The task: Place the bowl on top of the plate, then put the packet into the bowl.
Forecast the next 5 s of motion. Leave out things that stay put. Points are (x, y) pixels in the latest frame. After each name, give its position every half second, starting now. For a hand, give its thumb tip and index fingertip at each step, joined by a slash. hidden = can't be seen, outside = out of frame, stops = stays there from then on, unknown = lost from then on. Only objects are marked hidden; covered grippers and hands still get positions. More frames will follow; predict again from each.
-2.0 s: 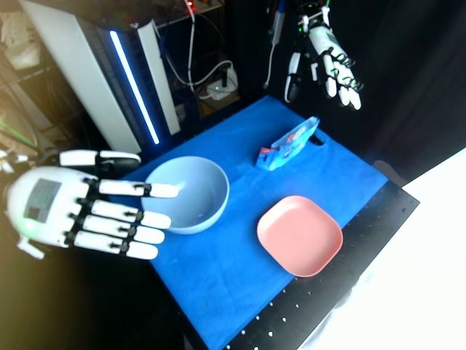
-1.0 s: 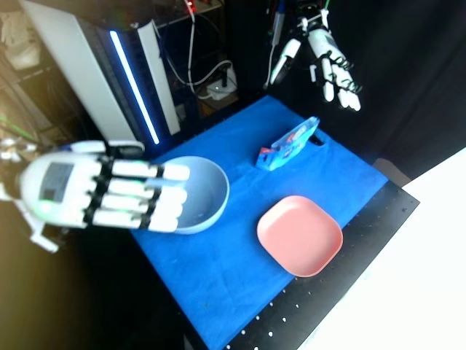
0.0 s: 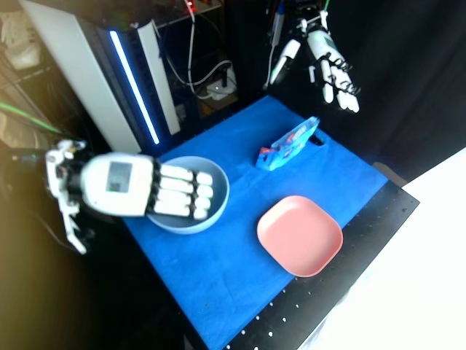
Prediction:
light blue bowl: (186, 195) (192, 198) (193, 199) (188, 205) (191, 209) (211, 210) (252, 211) (298, 218) (325, 216) (317, 212) (302, 220)
left robot hand: (155, 165)/(212, 179) (163, 175)/(212, 193) (168, 171)/(202, 187) (169, 173)/(195, 189) (173, 172)/(199, 189) (191, 165)/(217, 184) (230, 166)/(253, 184) (273, 176)/(293, 191) (296, 178)/(313, 191) (290, 178)/(306, 188) (276, 184)/(302, 195)
right robot hand: (272, 83)/(328, 101) (275, 84)/(327, 104) (278, 82)/(326, 105) (281, 81)/(327, 105) (283, 80)/(328, 104) (283, 81)/(327, 105) (280, 83)/(326, 105) (277, 89)/(326, 108) stops

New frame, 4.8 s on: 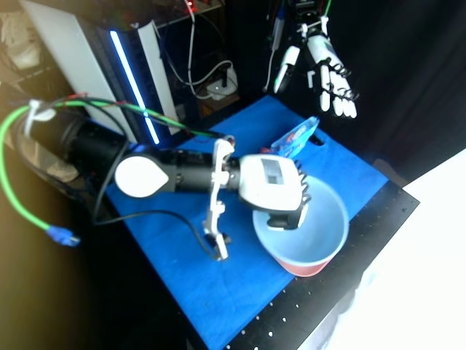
light blue bowl: (301, 220) (304, 221) (307, 217) stops
blue plastic packet: (288, 145) (288, 145) (288, 145) (288, 145) (288, 145) (288, 145) (286, 148) (291, 145) (309, 108) (320, 117) (322, 171)
left robot hand: (277, 183)/(295, 194) (274, 184)/(312, 196) (263, 174)/(316, 193) (243, 160)/(304, 185) (210, 144)/(268, 170) (180, 127)/(231, 156) (169, 120)/(216, 145) (168, 126)/(212, 150) (168, 127)/(211, 152) (167, 129)/(210, 155) (169, 131)/(212, 158)
right robot hand: (275, 92)/(325, 110) (275, 92)/(325, 111) (275, 92)/(326, 109) (274, 94)/(326, 110) (273, 99)/(327, 114) (273, 108)/(325, 124) (277, 135)/(304, 165) (284, 134)/(295, 159) (305, 87)/(316, 116) (312, 94)/(326, 130) (302, 135)/(344, 175)

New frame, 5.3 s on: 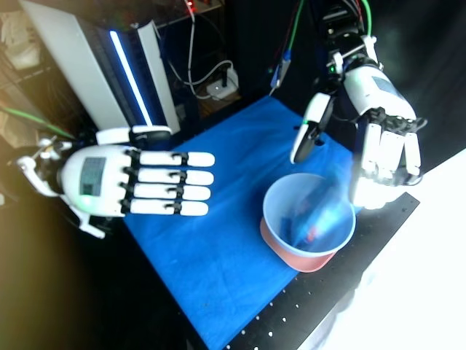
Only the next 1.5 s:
left robot hand: (171, 132)/(214, 160) (170, 133)/(212, 162) (157, 150)/(189, 184) (131, 156)/(146, 203)
right robot hand: (293, 162)/(357, 203) (282, 136)/(370, 165) (282, 101)/(357, 114) (273, 83)/(342, 82)

